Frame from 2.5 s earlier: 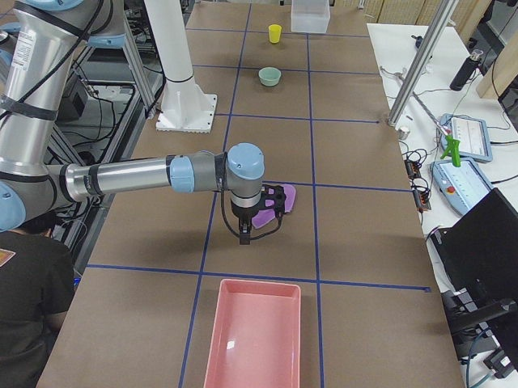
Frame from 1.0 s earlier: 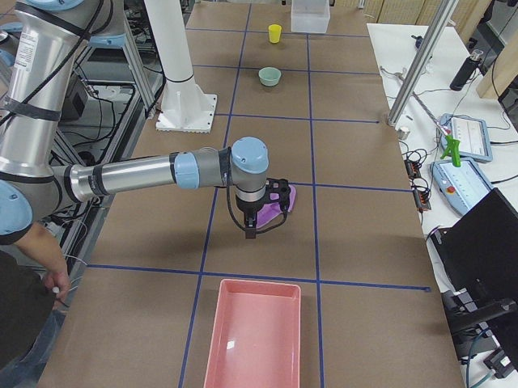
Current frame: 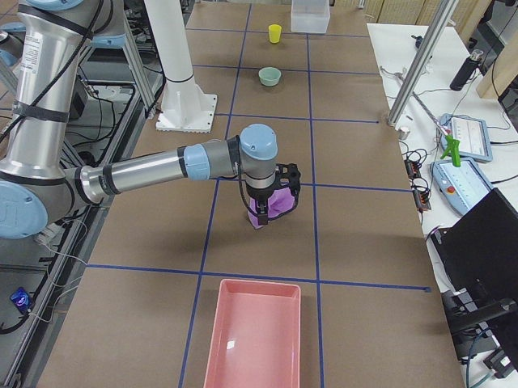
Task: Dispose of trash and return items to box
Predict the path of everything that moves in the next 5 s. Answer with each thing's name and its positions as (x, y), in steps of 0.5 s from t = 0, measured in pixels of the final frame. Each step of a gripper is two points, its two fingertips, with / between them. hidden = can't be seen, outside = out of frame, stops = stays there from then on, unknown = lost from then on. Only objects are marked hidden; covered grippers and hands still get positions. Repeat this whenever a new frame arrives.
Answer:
purple cloth: (270, 205) (270, 205) (270, 205) (270, 205) (270, 205) (279, 211) (286, 232) (270, 279) (255, 326) (244, 361) (244, 361)
robot's left gripper: outside outside outside outside outside outside/(291, 3) (292, 24)/(295, 29) (290, 37)/(294, 43) (288, 45)/(292, 52) (278, 58)/(281, 67) (269, 64)/(271, 72)
robot's right gripper: (260, 197)/(263, 222) (266, 188)/(269, 211) (280, 186)/(282, 206) (279, 181)/(280, 200) (272, 188)/(272, 197) (279, 190)/(279, 190) (293, 217)/(293, 218) (277, 293)/(278, 294) (246, 335)/(246, 337) (245, 340)/(247, 363) (278, 287)/(281, 322)

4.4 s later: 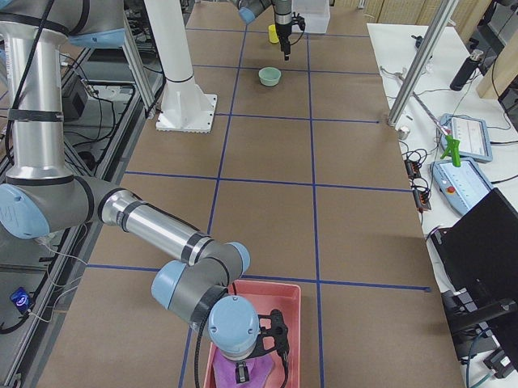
light green bowl: (270, 76) (270, 76) (270, 77) (270, 78) (273, 69) (285, 45) (303, 11) (308, 6) (309, 12) stops
robot's left gripper: (282, 55)/(285, 63) (271, 63)/(272, 71) (265, 70)/(266, 78) (262, 74)/(263, 77) (265, 71)/(265, 71) (289, 33)/(289, 33) (304, 6)/(304, 6) outside outside outside (292, 10)/(295, 16)
robot's right gripper: (240, 346)/(242, 360) (269, 303)/(273, 339) (292, 238)/(294, 268) (294, 212)/(294, 239) (293, 212)/(294, 239) (300, 199)/(301, 225) (299, 192)/(301, 216) stops

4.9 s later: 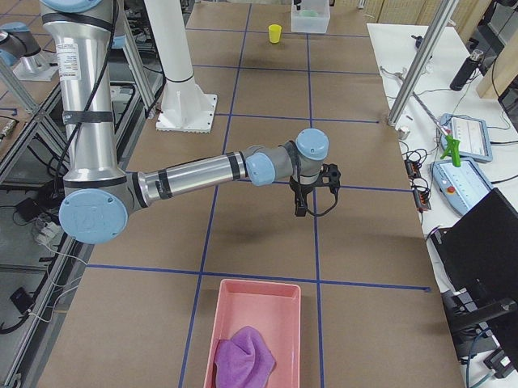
robot's left gripper: (295, 8)/(298, 13) (282, 17)/(283, 23) (277, 22)/(278, 28) (276, 24)/(277, 30) (275, 26)/(276, 32) (275, 31)/(276, 33) (275, 33)/(275, 33) (280, 26)/(280, 26) outside outside outside

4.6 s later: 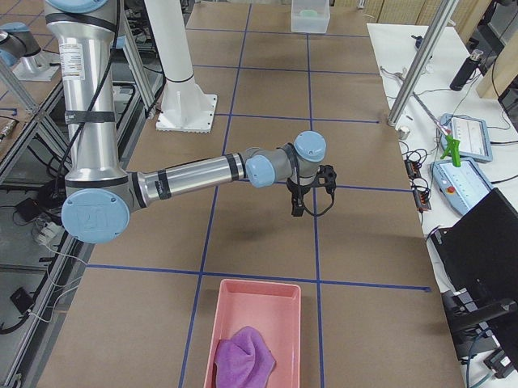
robot's left gripper: outside outside outside (301, 1)/(301, 2) (300, 3)/(300, 4) (305, 1)/(305, 6) outside outside outside outside/(299, 6) (300, 4)/(297, 11)
robot's right gripper: (292, 191)/(295, 214) (292, 191)/(295, 214) (292, 192)/(295, 215) (293, 191)/(295, 214) (293, 191)/(294, 214) (292, 190)/(294, 213) (291, 187)/(292, 209) (289, 185)/(290, 208) (286, 192)/(286, 215) (292, 196)/(293, 220) (294, 201)/(299, 225)

